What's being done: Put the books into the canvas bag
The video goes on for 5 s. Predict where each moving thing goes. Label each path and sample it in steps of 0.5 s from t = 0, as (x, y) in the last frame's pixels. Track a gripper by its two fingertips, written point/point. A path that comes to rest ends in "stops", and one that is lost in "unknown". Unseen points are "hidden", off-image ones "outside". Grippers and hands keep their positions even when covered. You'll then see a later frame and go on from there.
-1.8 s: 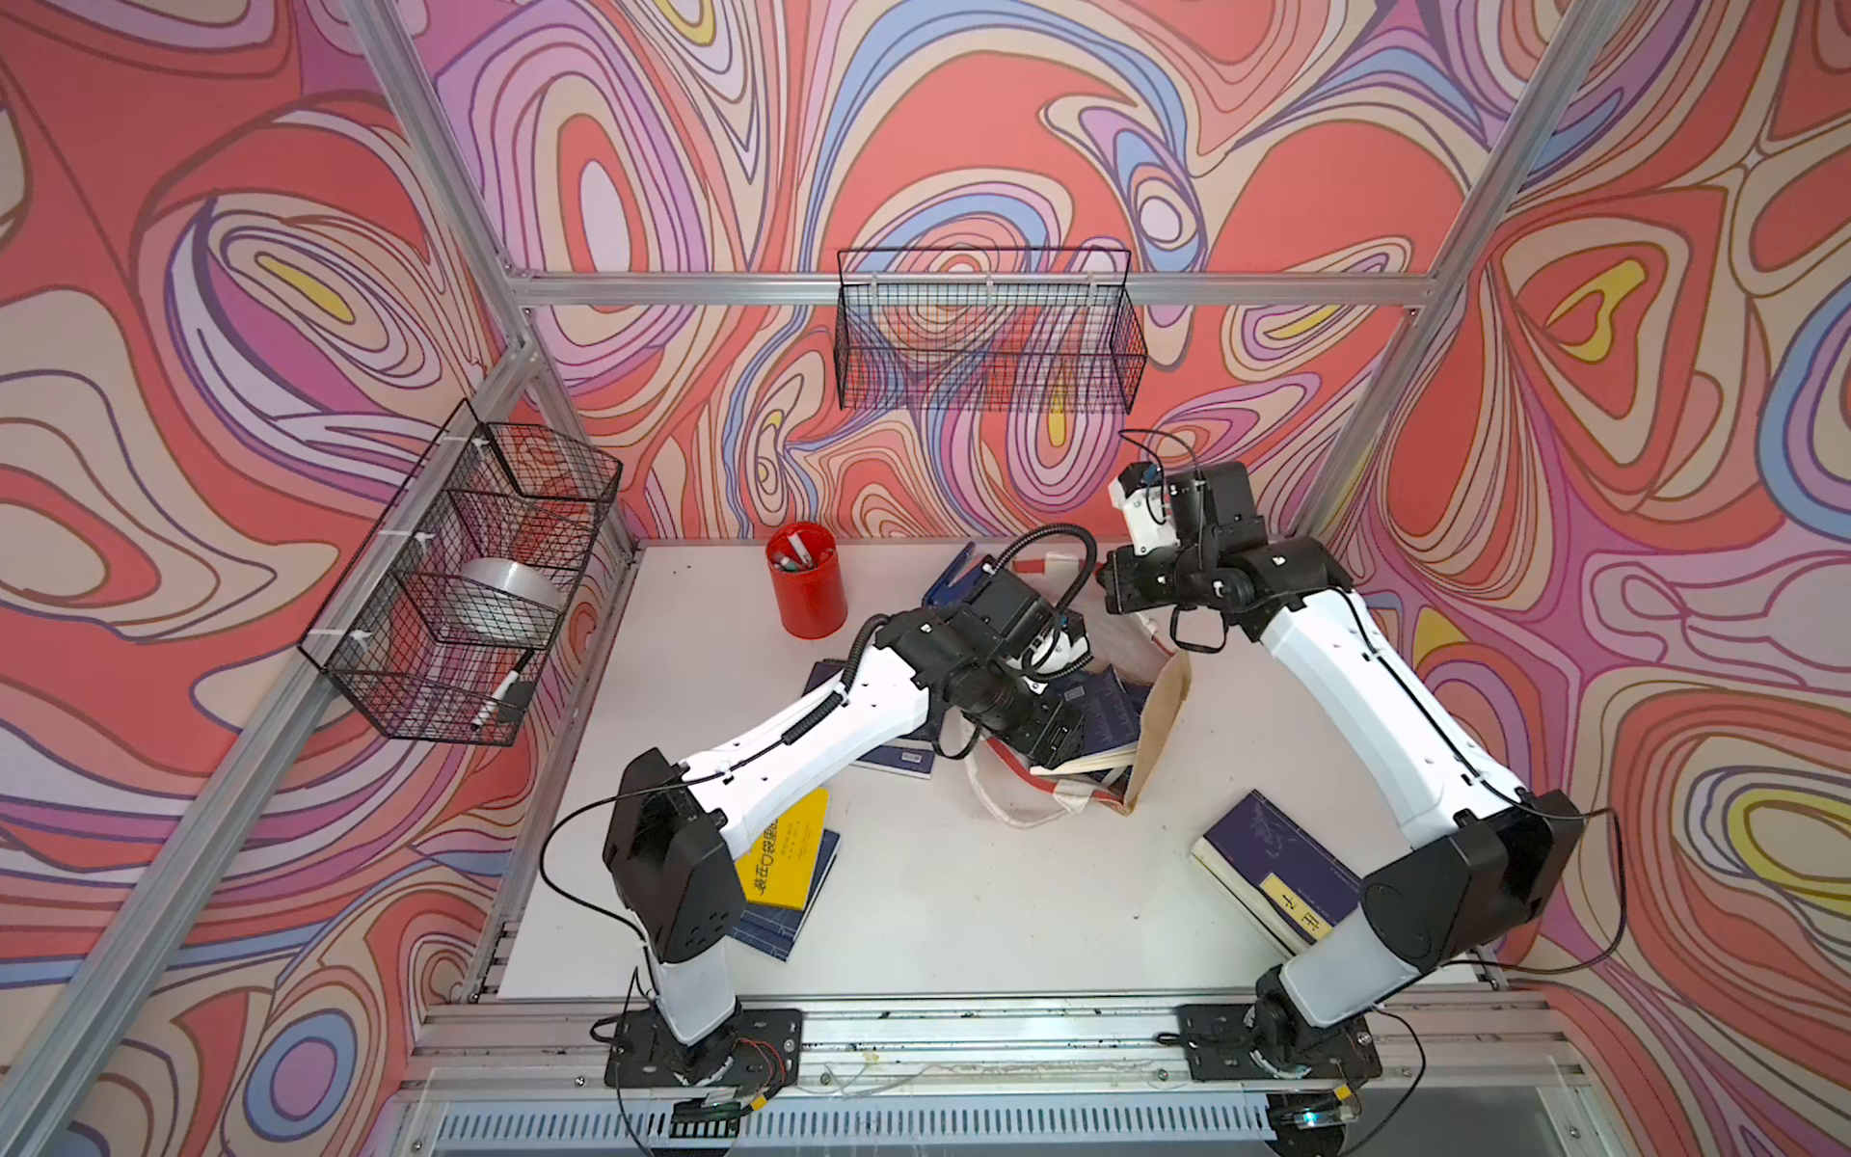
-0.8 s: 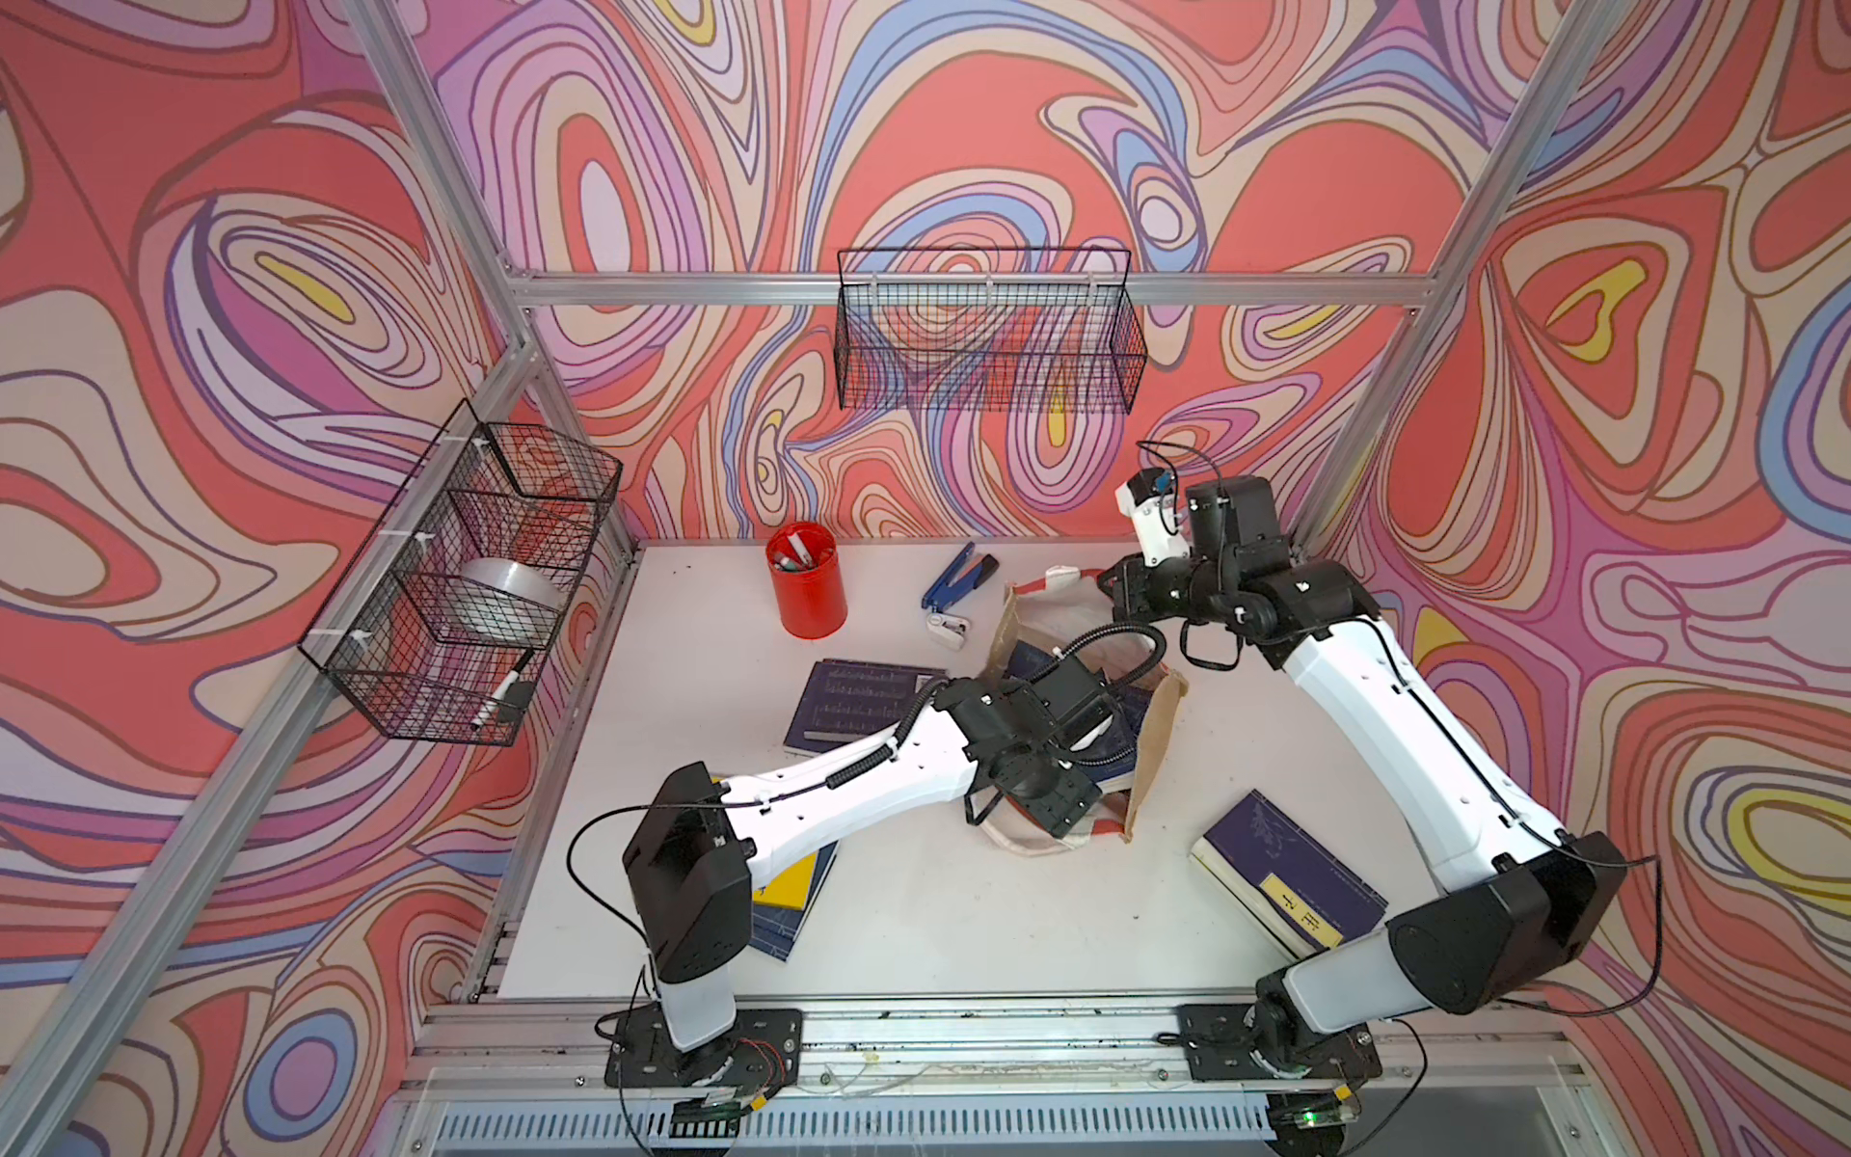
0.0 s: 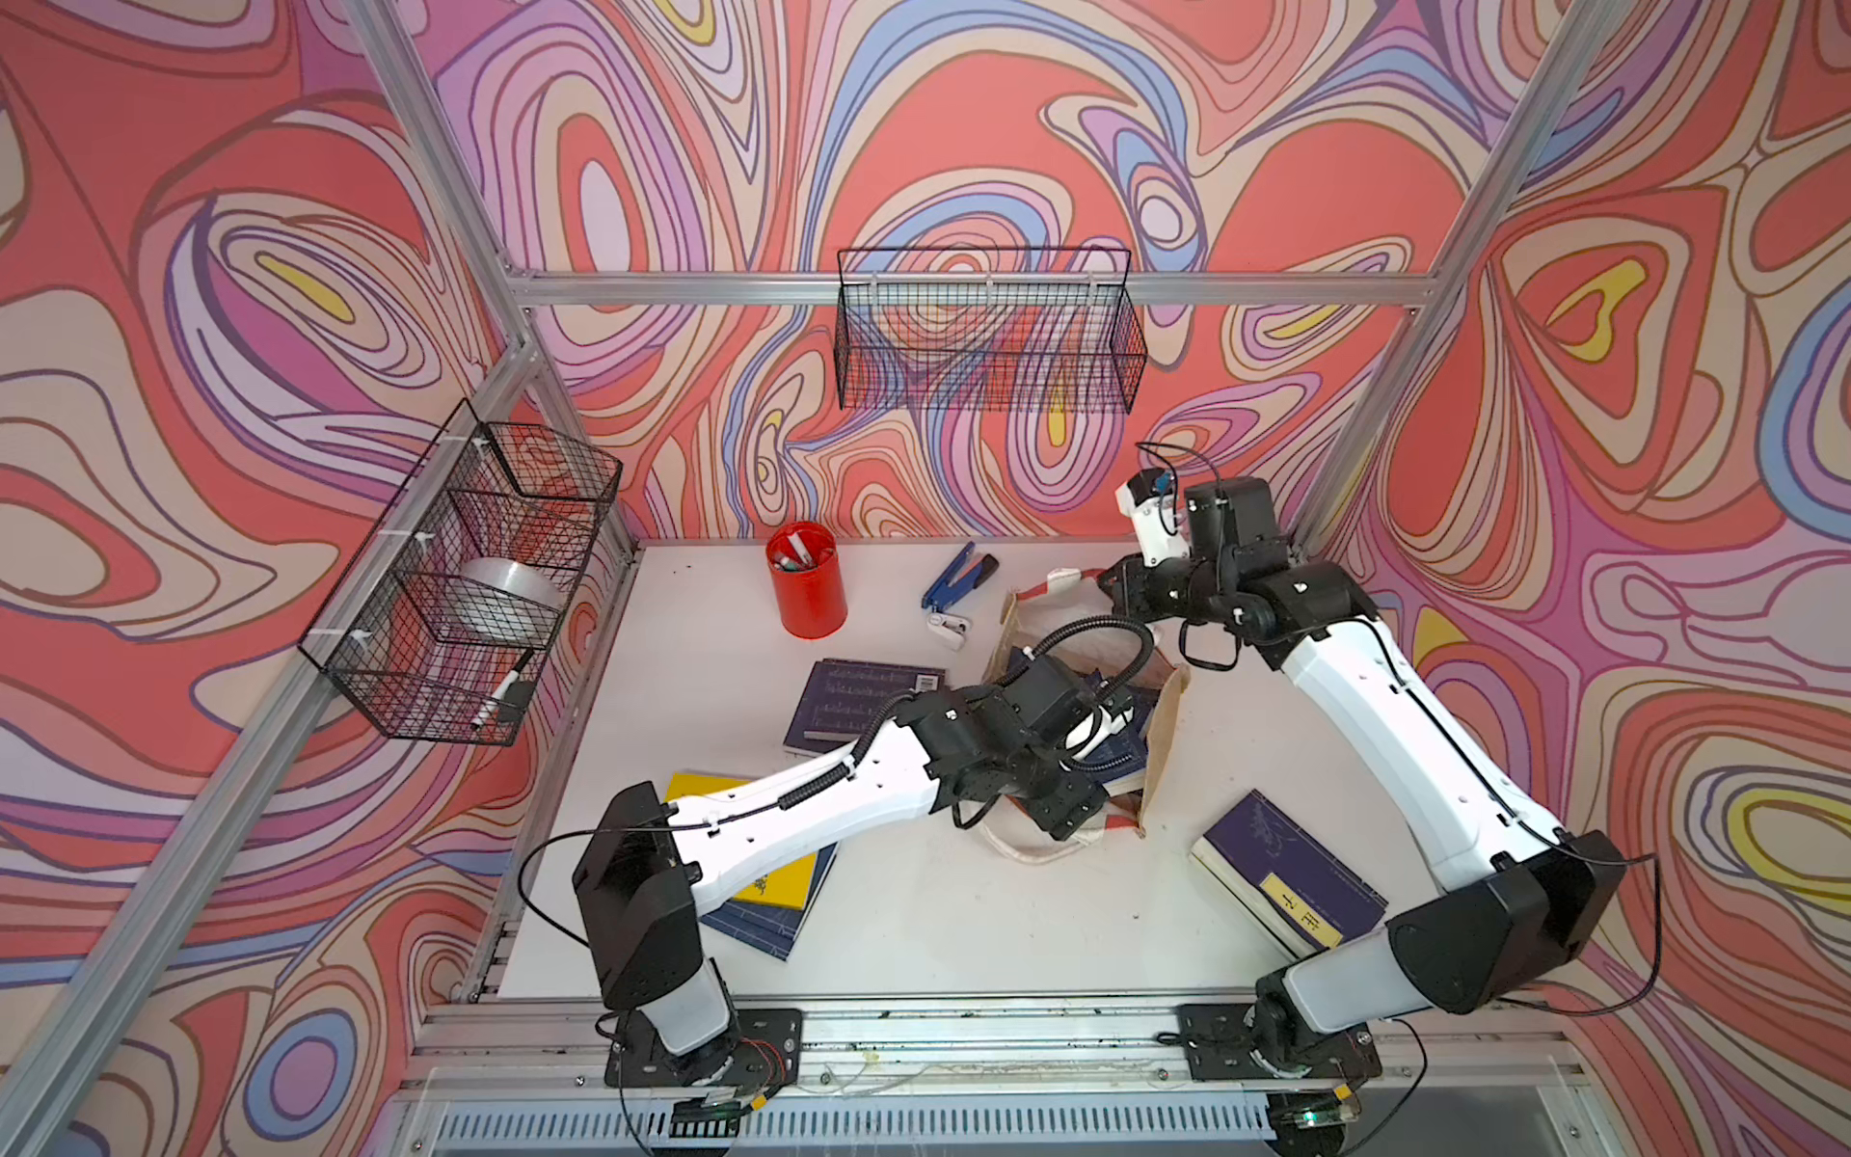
robot's left gripper: (1056, 760)/(1098, 809) (1081, 777)/(1103, 806) (1084, 761)/(1084, 761) (1080, 711)/(1103, 731) (912, 623)/(974, 648) (779, 650)/(846, 632) (801, 688)/(854, 657) (810, 702)/(860, 670) (811, 713)/(860, 681) (795, 722)/(847, 688) (782, 749)/(826, 714)
robot's right gripper: (1101, 579)/(1103, 578) (1104, 578)/(1105, 578) (1105, 578)/(1107, 578) (1109, 580)/(1111, 579) (1088, 547)/(1143, 538) (895, 660)/(944, 631) (862, 736)/(919, 724) (890, 727)/(947, 723) (884, 727)/(939, 721) (869, 715)/(922, 709) (854, 712)/(904, 706)

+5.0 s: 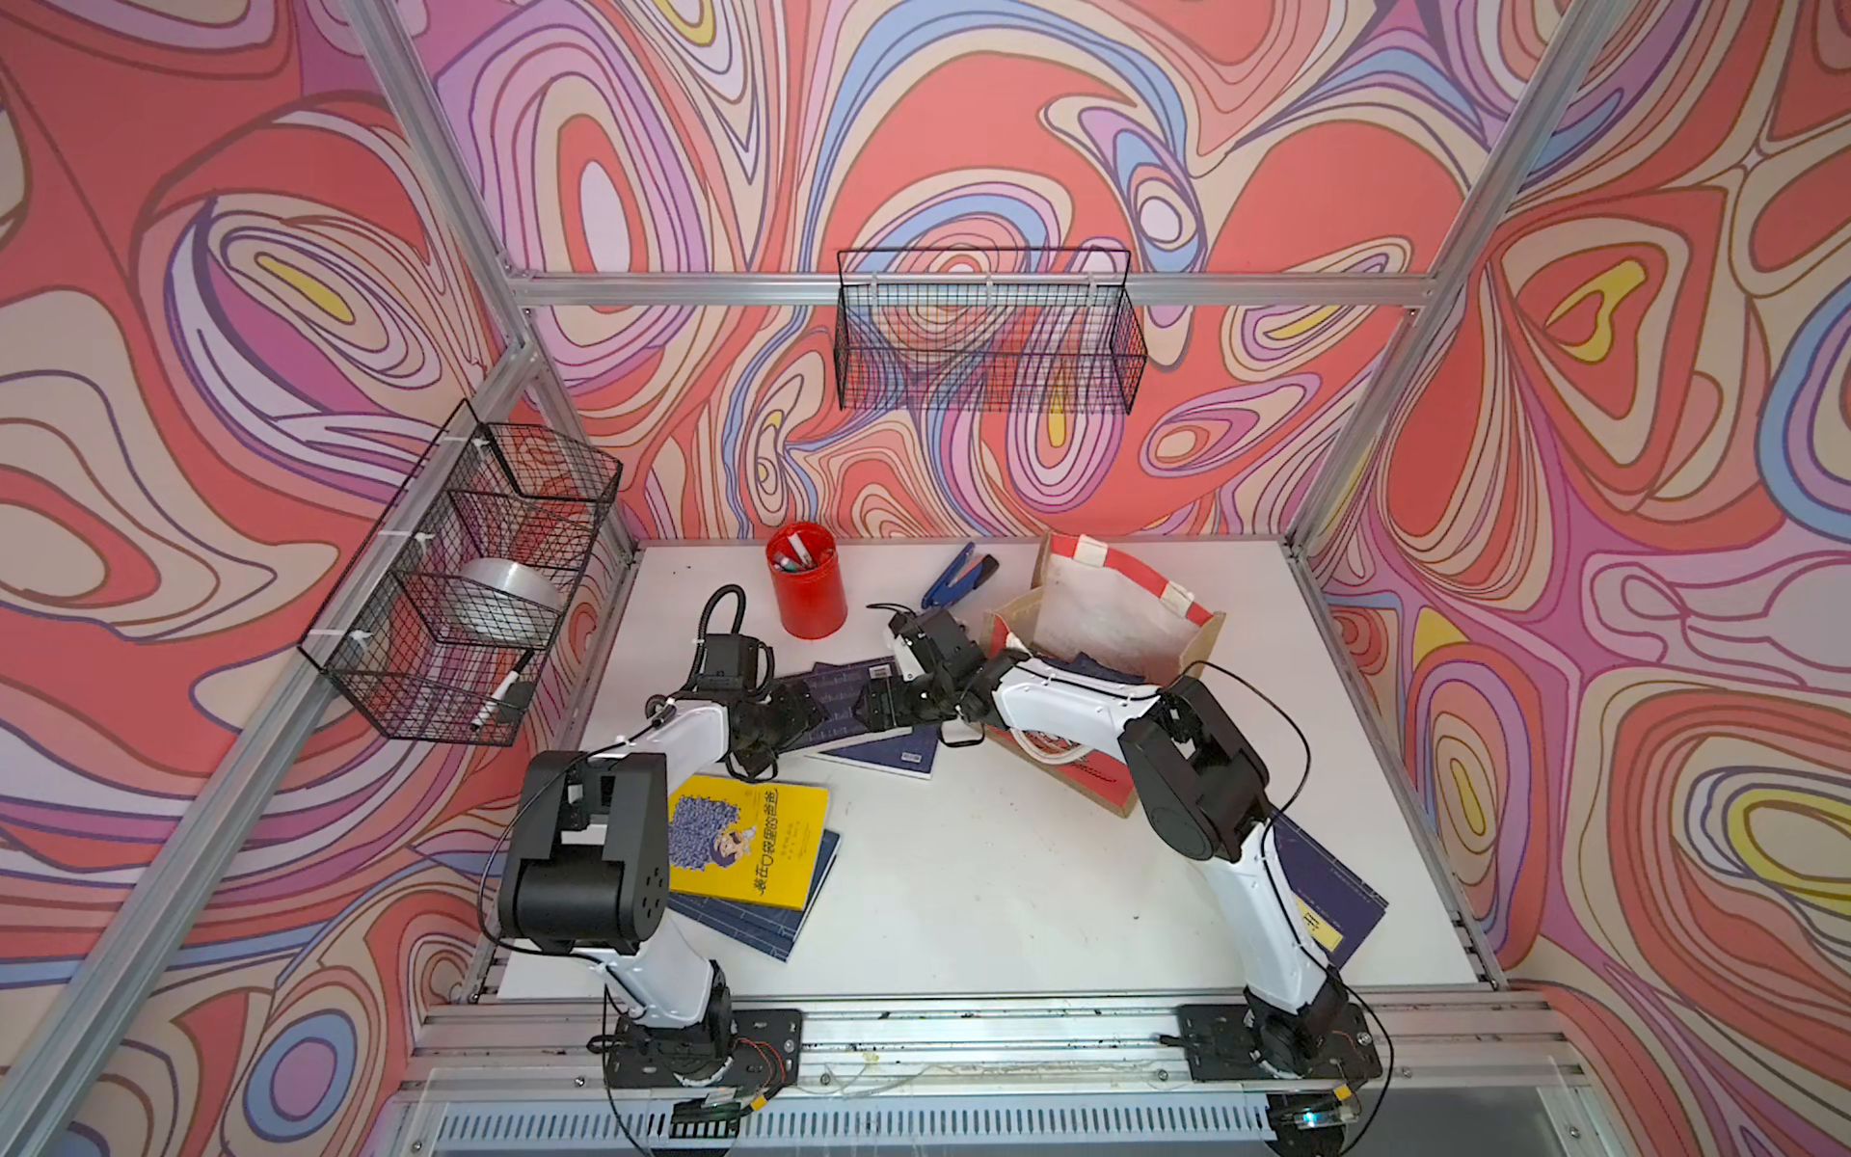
navy book with yellow label: (836, 700) (825, 692) (823, 687) (814, 668) (811, 645) (827, 628) (827, 648) (917, 633) (952, 709) (952, 714) (929, 686)
robot's left gripper: (782, 749)/(826, 714) (776, 731)/(795, 715) (778, 717)/(785, 712) (771, 685)/(773, 683) (764, 637)/(766, 635) (770, 641)/(773, 639) (779, 644)/(788, 638) (749, 582)/(815, 585) (869, 621)/(900, 675) (922, 669)/(937, 703) (889, 652)/(914, 686)
robot's right gripper: (854, 712)/(904, 706) (847, 710)/(895, 702) (844, 712)/(891, 701) (843, 732)/(891, 714) (811, 741)/(860, 683) (781, 709)/(832, 660) (825, 681)/(829, 677) (924, 651)/(927, 646) (969, 726)/(968, 722) (972, 724)/(970, 721) (998, 666)/(999, 646)

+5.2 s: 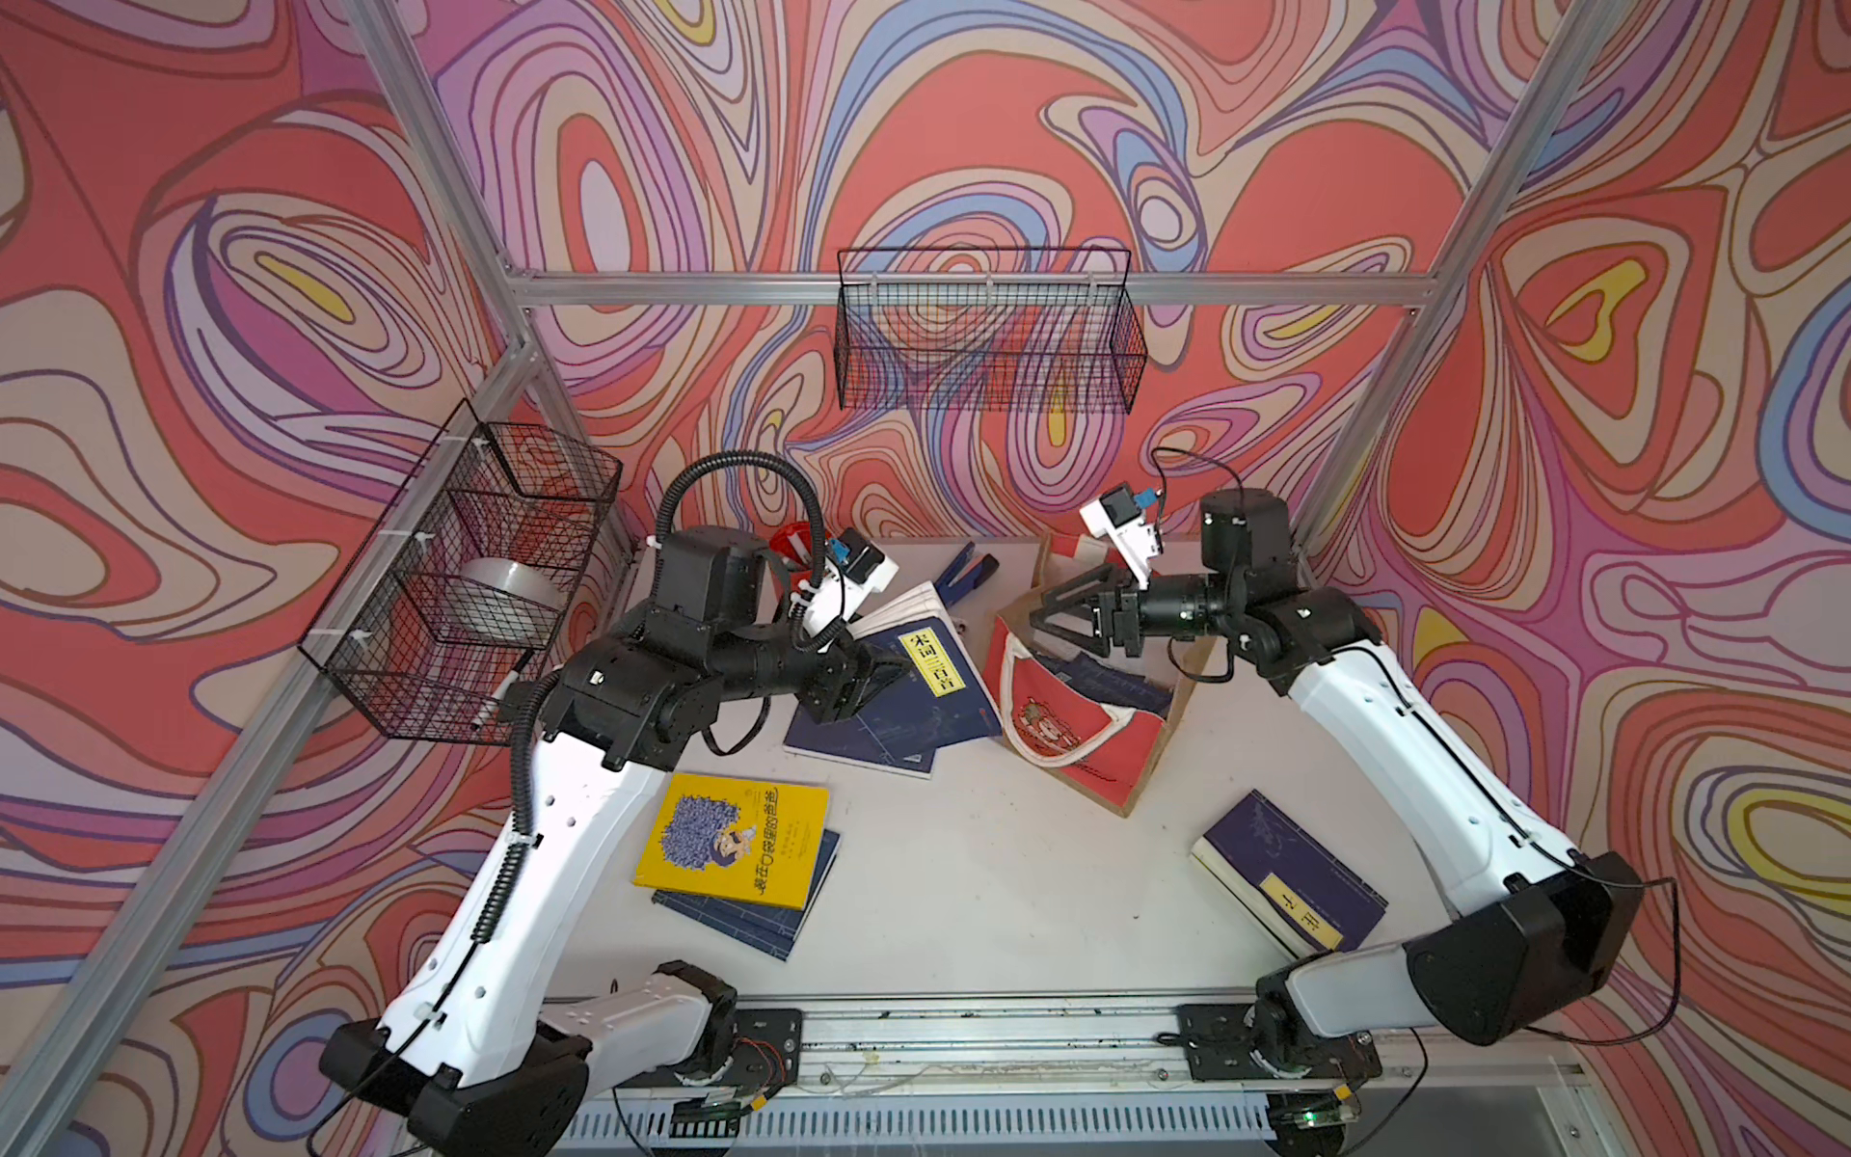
navy book with yellow label: (920, 674) (923, 642) (966, 665) (966, 669) (952, 662) (929, 646) (902, 625) (912, 617) (919, 611) (928, 611) (988, 616)
robot's left gripper: (880, 634)/(909, 666) (886, 602)/(917, 629) (922, 620)/(944, 649) (925, 629)/(945, 659) (914, 599)/(938, 641) (924, 631)/(926, 635) (872, 606)/(876, 609) (869, 600)/(873, 603) (882, 593)/(885, 596) (877, 596)/(881, 600) (962, 597)/(964, 600)
robot's right gripper: (1032, 618)/(1043, 600) (1061, 616)/(1091, 580) (1031, 679)/(1024, 612) (982, 656)/(981, 651) (988, 675)/(987, 671) (993, 653)/(999, 620) (1074, 572)/(1129, 551) (1125, 583)/(1127, 583) (1119, 567)/(1160, 549) (1142, 588)/(1144, 588) (1109, 592)/(1111, 591)

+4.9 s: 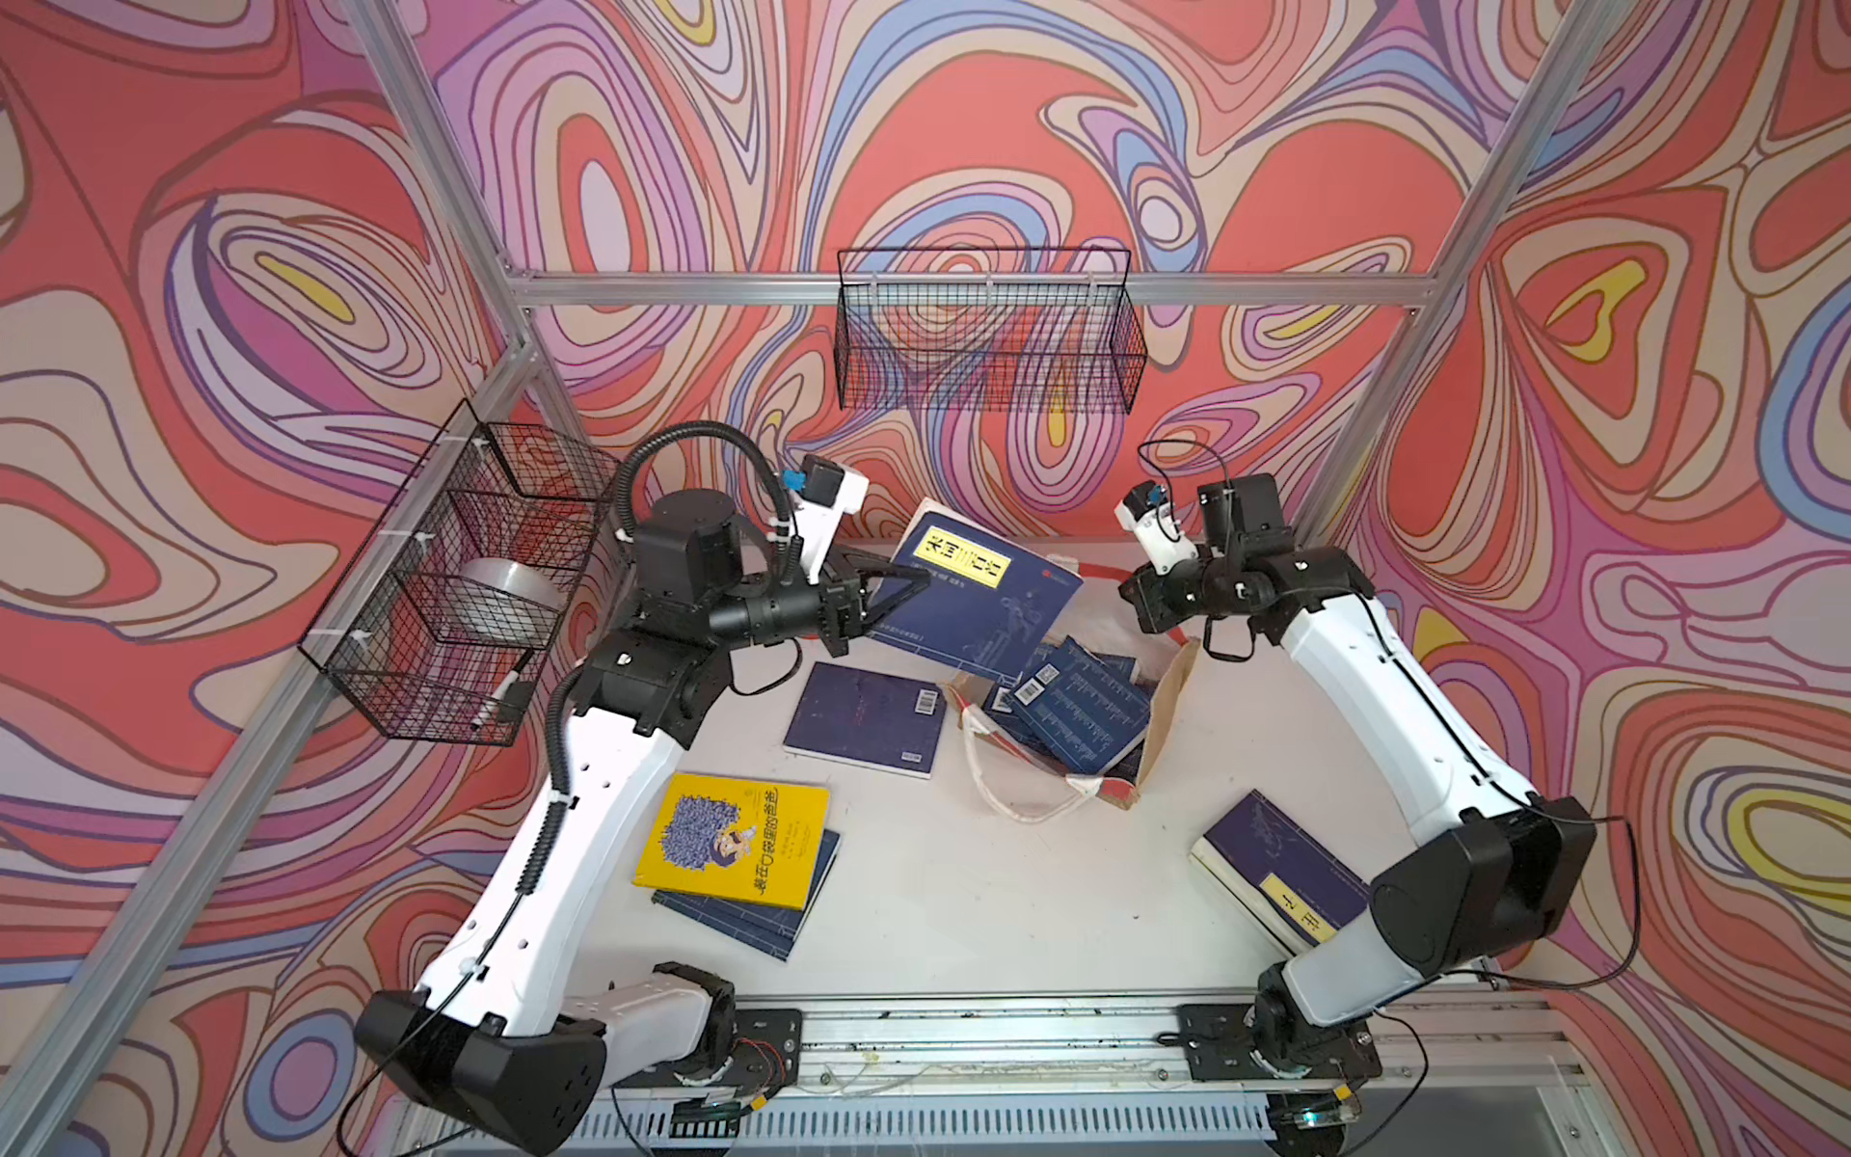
red canvas bag: (1076, 688) (1059, 699) (1045, 713) (1051, 702) (1056, 697) (1061, 688) (1079, 682) stops
navy book with yellow label: (972, 593) (1043, 692) (1038, 701) (1036, 705) (1038, 703) (1056, 706) (1077, 691) stops
robot's left gripper: (925, 576)/(928, 579) (994, 666)/(998, 669) (1014, 667)/(1018, 670) (1076, 704)/(1080, 707) (1083, 720)/(1124, 751) (984, 657)/(1052, 686) (833, 621)/(909, 620) (755, 655)/(818, 628) (782, 686)/(838, 656) (786, 705)/(840, 674) (790, 723)/(842, 688)
robot's right gripper: (1121, 591)/(1123, 590) (1100, 598)/(1103, 597) (1087, 596)/(1090, 595) (1104, 594)/(1107, 594) (1103, 594)/(1106, 594) (1097, 581)/(1128, 583) (1006, 568)/(1076, 549) (866, 722)/(926, 699) (883, 767)/(944, 759) (884, 747)/(943, 746) (880, 734)/(936, 734)

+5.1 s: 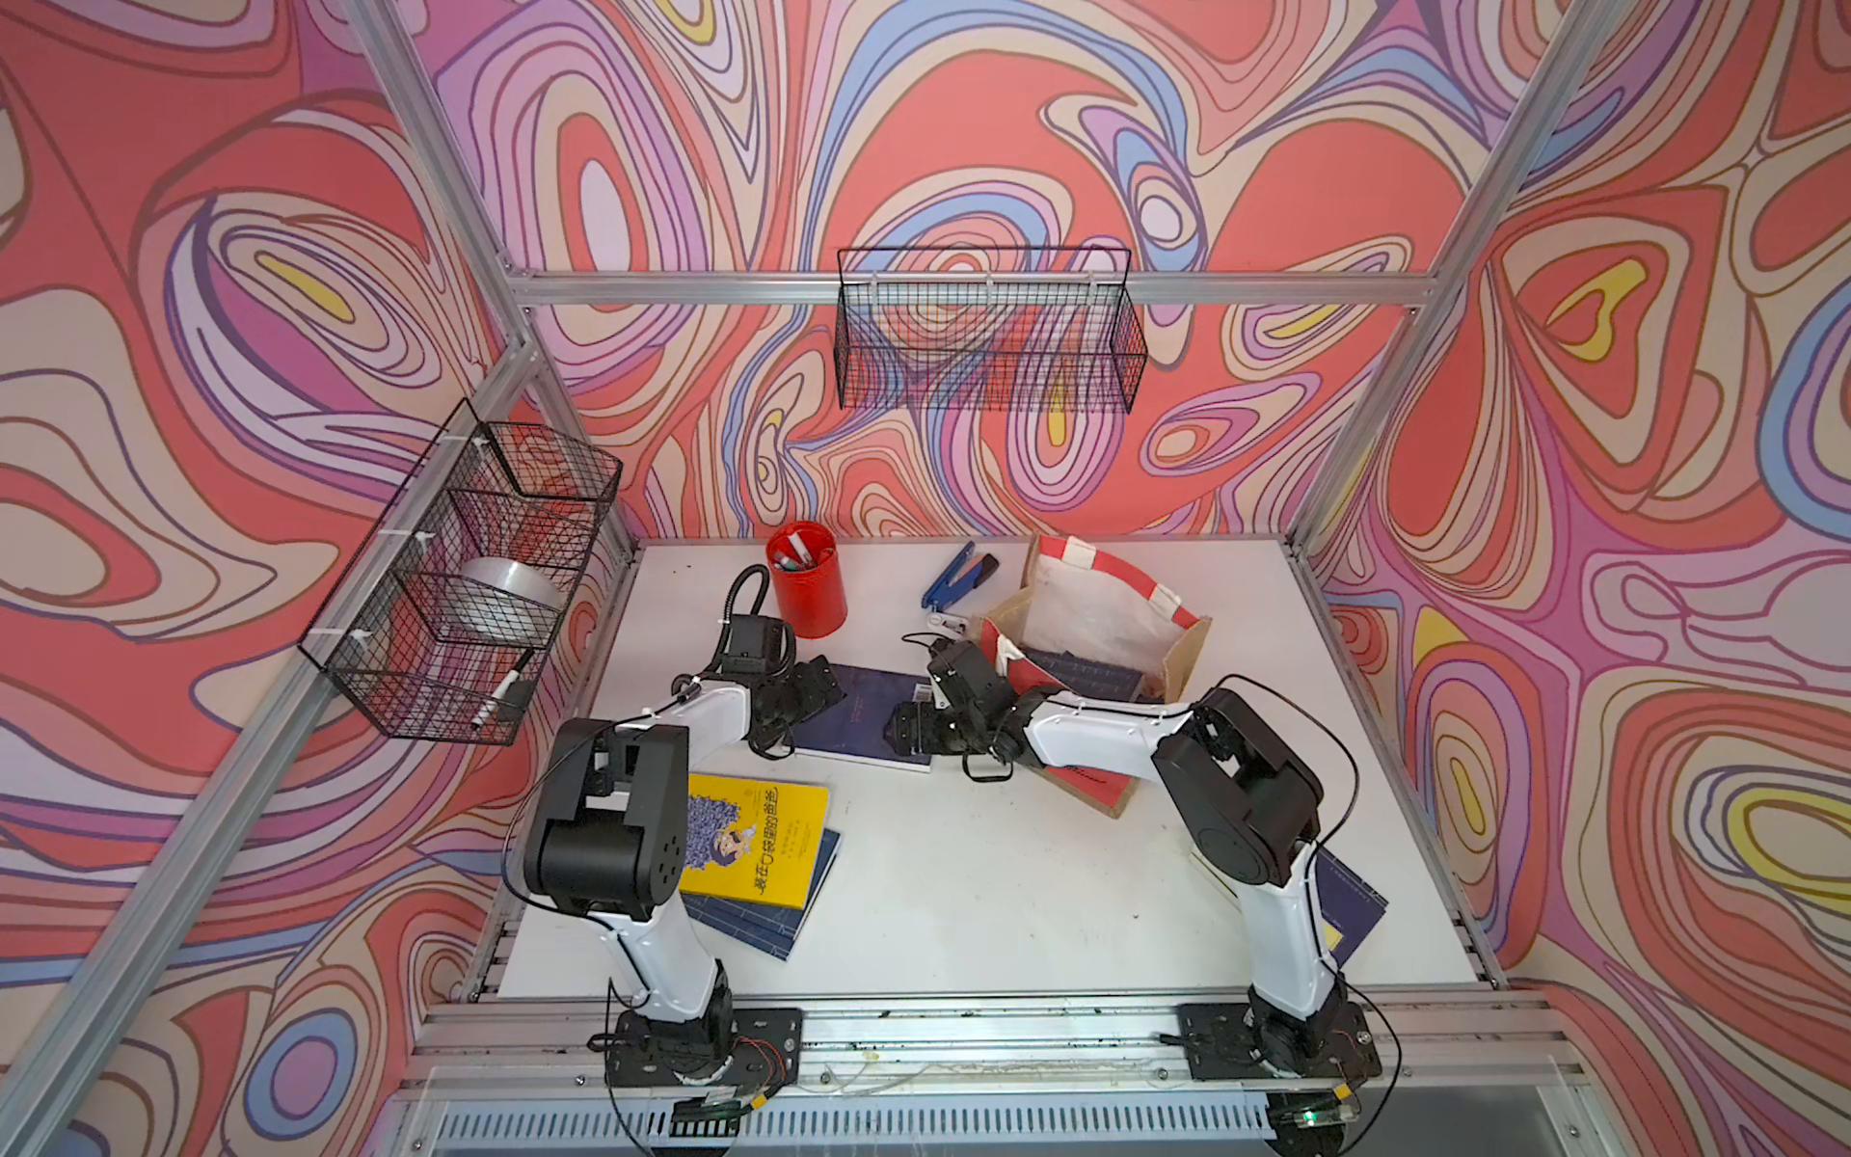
navy book with barcode: (865, 714) (860, 697) (850, 669) (851, 632) (868, 585) (904, 555) (928, 548) (930, 557) (928, 573) (939, 598) (962, 609)
robot's left gripper: (790, 723)/(842, 688) (788, 725)/(839, 690) (785, 727)/(836, 691) (728, 673)/(775, 630) (785, 621)/(809, 590) (812, 560)/(816, 551) (870, 550)/(866, 560) (856, 551)/(855, 553) (847, 574)/(846, 577) (865, 587)/(864, 590) (873, 577)/(870, 584)
robot's right gripper: (883, 733)/(935, 733) (895, 713)/(908, 713) (892, 699)/(898, 699) (879, 625)/(884, 624) (912, 565)/(916, 565) (947, 532)/(947, 531) (962, 534)/(960, 533) (1016, 526)/(1011, 522) (1043, 553)/(1071, 514) (1028, 591)/(1031, 548) (1022, 570)/(1022, 566)

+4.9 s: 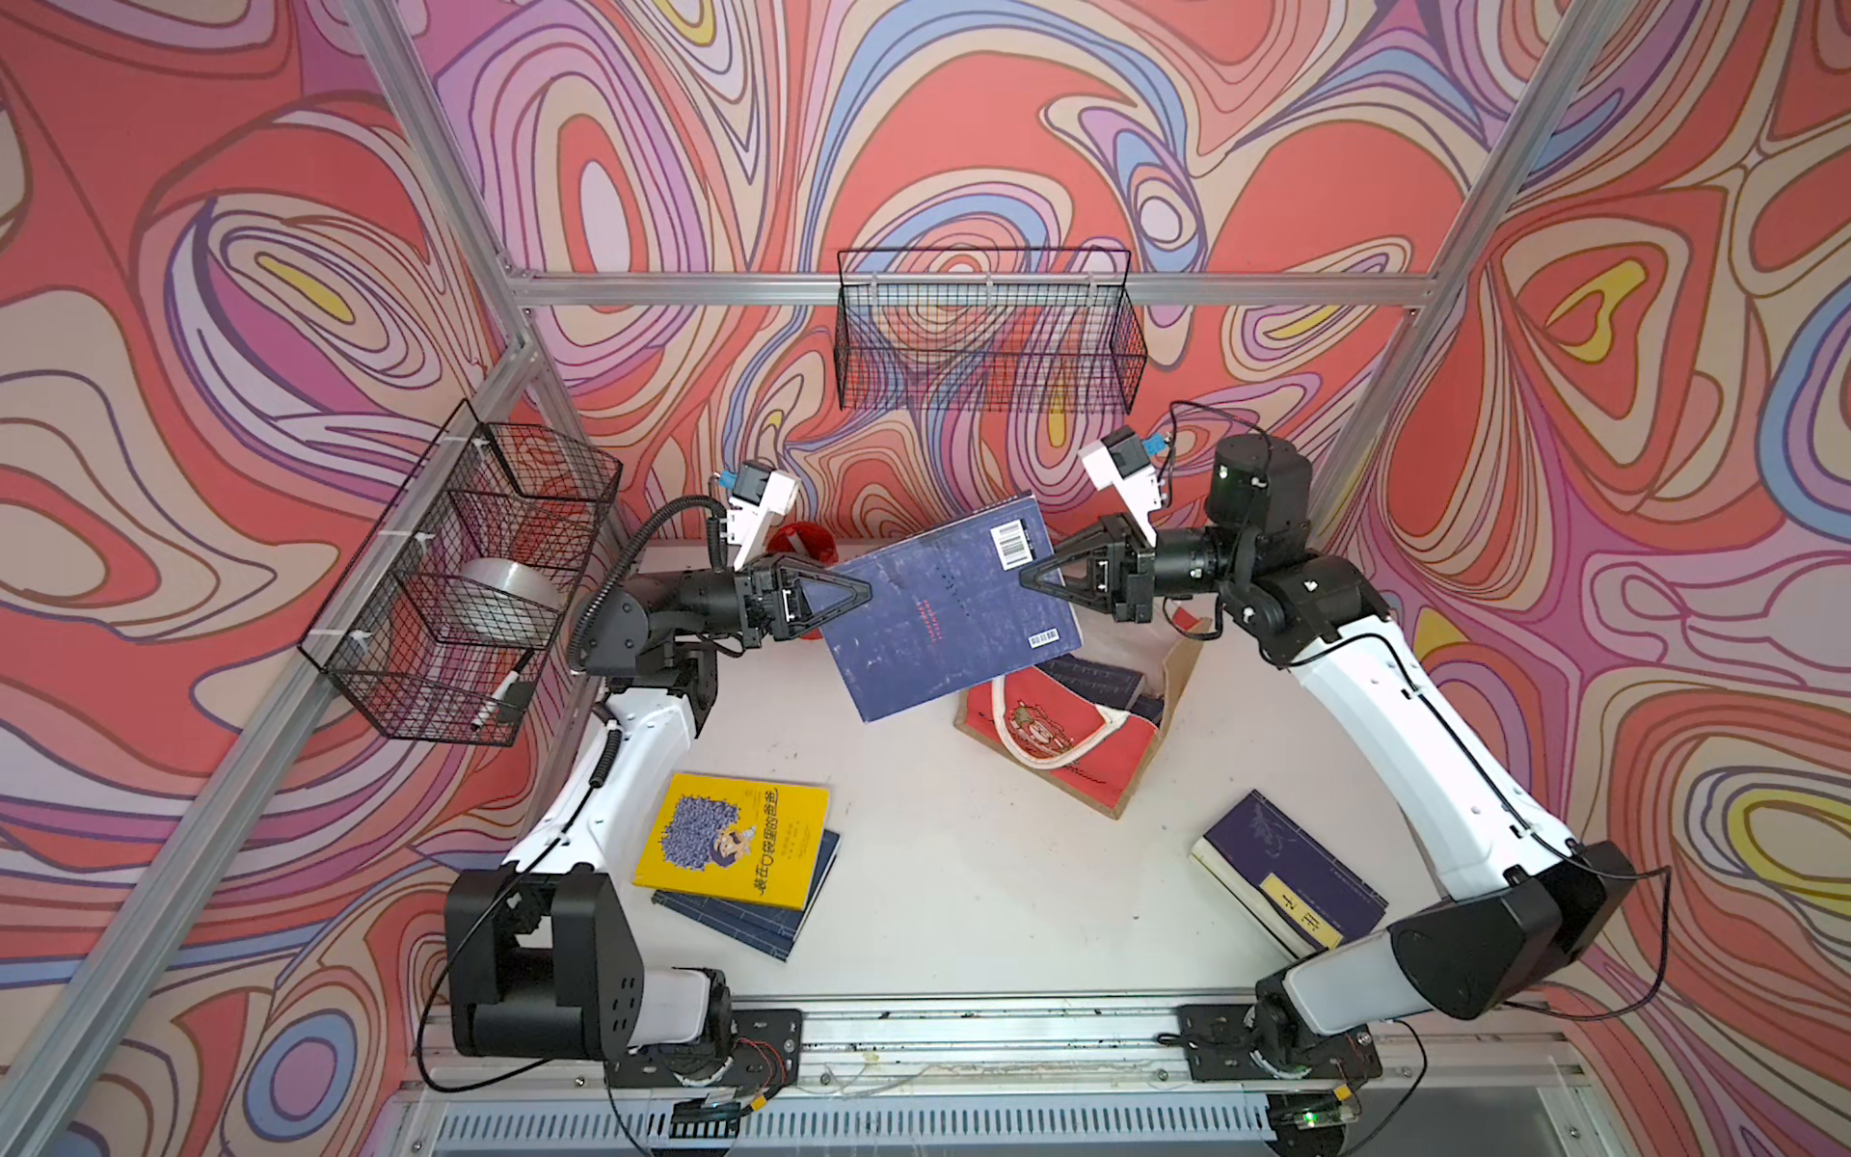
red canvas bag: (1085, 677) (1085, 677) (1085, 677) (1084, 677) (1082, 679) (1079, 680) (1077, 682) (1033, 702) (996, 735) (985, 752) (990, 755)
navy book with yellow label: (1085, 691) (1085, 691) (1085, 691) (1085, 691) hidden hidden hidden hidden hidden (998, 781) hidden
navy book with barcode: (946, 607) (1028, 614) (1110, 621) (1147, 634) (1124, 653) (1112, 647) (1074, 647) (1028, 674) (987, 733) (977, 742) (995, 760)
blue book with white text: (1085, 697) (1085, 697) (1085, 697) (1085, 697) hidden hidden hidden hidden hidden (1006, 793) hidden
robot's left gripper: (871, 591)/(869, 594) (886, 558)/(895, 549) (1019, 585)/(1057, 605) (1008, 595)/(1041, 620) (994, 579)/(1038, 613) (996, 555)/(1043, 595) (1013, 593)/(1014, 594) (959, 649)/(959, 650) (944, 712)/(944, 713) stops
robot's right gripper: (1021, 577)/(1020, 572) (1183, 535)/(1188, 538) (1226, 582)/(1231, 588) (1196, 627)/(1201, 633) (1171, 646)/(1176, 651) (1162, 635)/(1167, 641) (1118, 638)/(1123, 642) (1068, 665)/(1072, 668) (1019, 740)/(1024, 741) (990, 730)/(998, 732) (999, 707)/(1045, 714)

